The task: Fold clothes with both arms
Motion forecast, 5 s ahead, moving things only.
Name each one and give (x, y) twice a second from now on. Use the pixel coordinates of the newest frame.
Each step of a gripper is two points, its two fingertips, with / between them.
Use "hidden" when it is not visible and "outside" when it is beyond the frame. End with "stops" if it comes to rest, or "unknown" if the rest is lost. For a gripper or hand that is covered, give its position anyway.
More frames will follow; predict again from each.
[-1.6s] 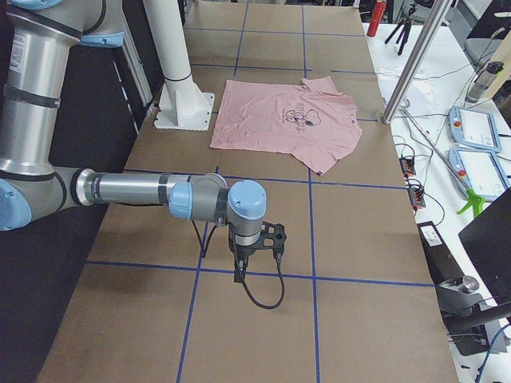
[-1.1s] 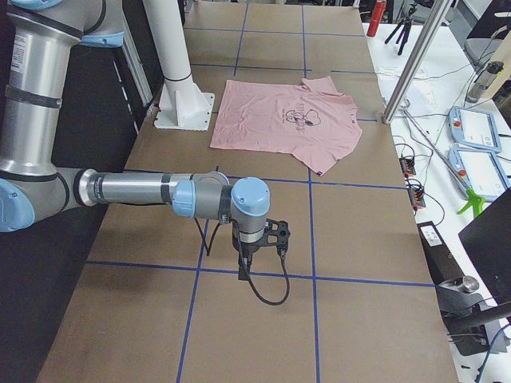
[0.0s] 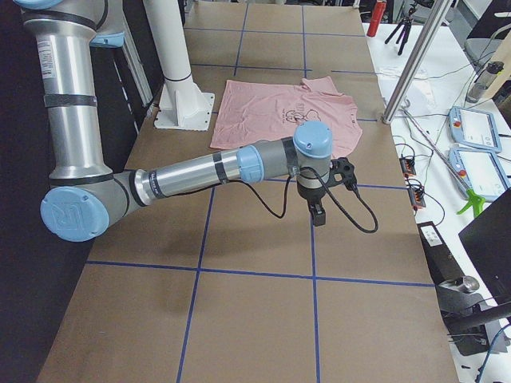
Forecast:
robot's left gripper: outside outside/(318, 6) (322, 15)/(314, 20) (323, 15)/(314, 20) (322, 16)/(314, 21) stops
robot's right gripper: (307, 197)/(315, 223) (323, 172)/(330, 195) (331, 152)/(335, 170) (327, 158)/(328, 171) (324, 164)/(325, 175) (322, 166)/(323, 177) (321, 166)/(322, 176) (321, 169)/(321, 178) (323, 170)/(323, 171) (326, 149)/(326, 150) (324, 134)/(324, 134)

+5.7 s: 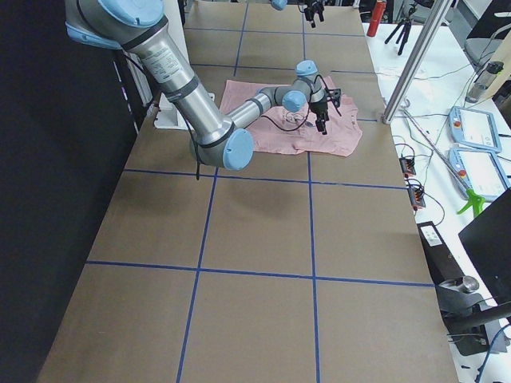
robot's left gripper: (322, 24)/(314, 30) (322, 45)/(318, 49) (326, 65)/(325, 69) (329, 73)/(329, 77) (328, 76)/(328, 80) (328, 78)/(328, 81) (328, 80)/(328, 80) (327, 77)/(327, 77) (323, 74)/(323, 74) (317, 84)/(317, 84) (323, 93)/(323, 94)
robot's right gripper: (327, 123)/(326, 135) (331, 129)/(334, 146) (323, 159)/(330, 179) (321, 166)/(327, 186) stops

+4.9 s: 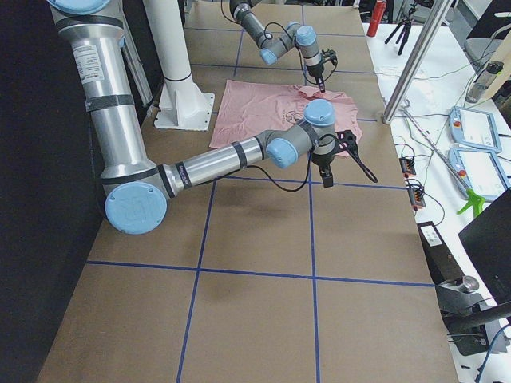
robot's left gripper: (323, 93)/(323, 93) (316, 84)/(316, 90) (300, 70)/(297, 77) (277, 65)/(273, 71) (257, 70)/(255, 76) (244, 75)/(243, 81) (238, 78)/(237, 83) (235, 80)/(234, 84) (232, 82)/(231, 85) stops
robot's right gripper: (321, 165)/(327, 186) (319, 159)/(325, 180) (297, 134)/(298, 153) (259, 117)/(254, 135) (234, 123)/(228, 138) (229, 124)/(224, 139) stops

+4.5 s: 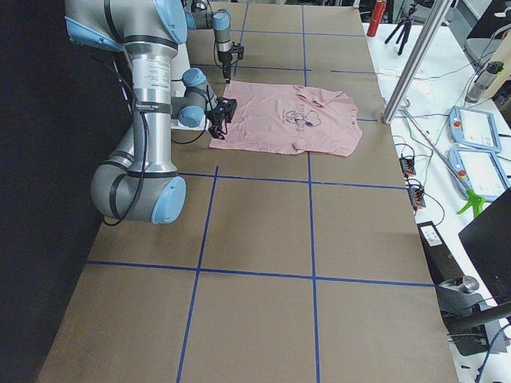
robot's left gripper: (230, 83)/(229, 86) (229, 84)/(229, 85) (229, 84)/(228, 84) (228, 84)/(228, 85) (228, 85)/(228, 85) (228, 85)/(228, 85) (228, 85)/(228, 85) (223, 73)/(222, 73) (223, 42)/(223, 43) (239, 42)/(239, 42) (273, 47)/(273, 48)
robot's right gripper: (230, 124)/(224, 140) (229, 124)/(224, 140) (226, 128)/(220, 143) (218, 138)/(213, 149) (215, 143)/(211, 152) (214, 145)/(212, 149) (213, 146)/(213, 146) (214, 132)/(214, 132) (206, 103)/(206, 104) (224, 97)/(224, 97) (271, 105)/(271, 105)

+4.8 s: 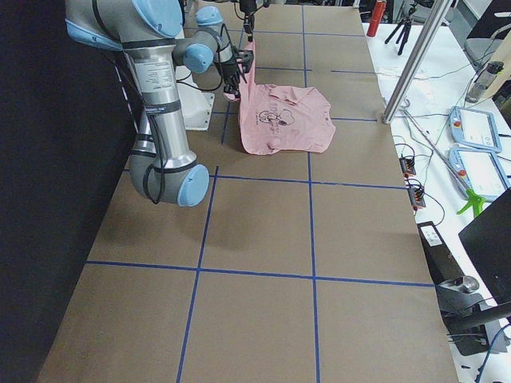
pink printed T-shirt: (279, 114) (287, 117) (294, 119) stops
robot's left gripper: (260, 45)/(260, 45) (287, 52)/(287, 52) (305, 68)/(305, 68) (311, 75)/(311, 75) (312, 76)/(312, 77) (310, 69)/(308, 76) (289, 62)/(285, 70) (268, 80)/(266, 86) (263, 84)/(262, 89) (262, 85)/(261, 90) (262, 87)/(261, 89)
robot's right gripper: (252, 100)/(252, 100) (290, 114)/(290, 114) (310, 129)/(310, 129) (317, 143)/(317, 143) (320, 146)/(320, 146) (322, 137)/(320, 146) (315, 129)/(315, 144) stops

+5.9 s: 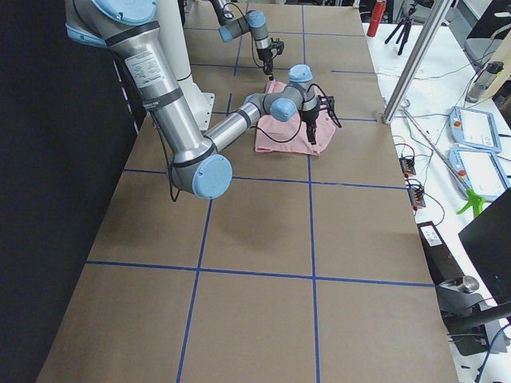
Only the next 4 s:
pink printed T-shirt: (295, 120) (302, 112) (309, 104) (313, 101) (315, 100) stops
robot's left gripper: (272, 82)/(272, 82) (295, 71)/(295, 71) (321, 67)/(321, 67) (341, 66)/(340, 66) (345, 56)/(341, 64) (344, 51)/(339, 61) stops
robot's right gripper: (314, 129)/(314, 144) (315, 130)/(314, 145) (315, 130)/(314, 145) (315, 129)/(314, 144) (315, 121)/(312, 135) (310, 115)/(306, 126) (304, 117)/(301, 126) (298, 120)/(297, 127) (297, 124)/(296, 126)

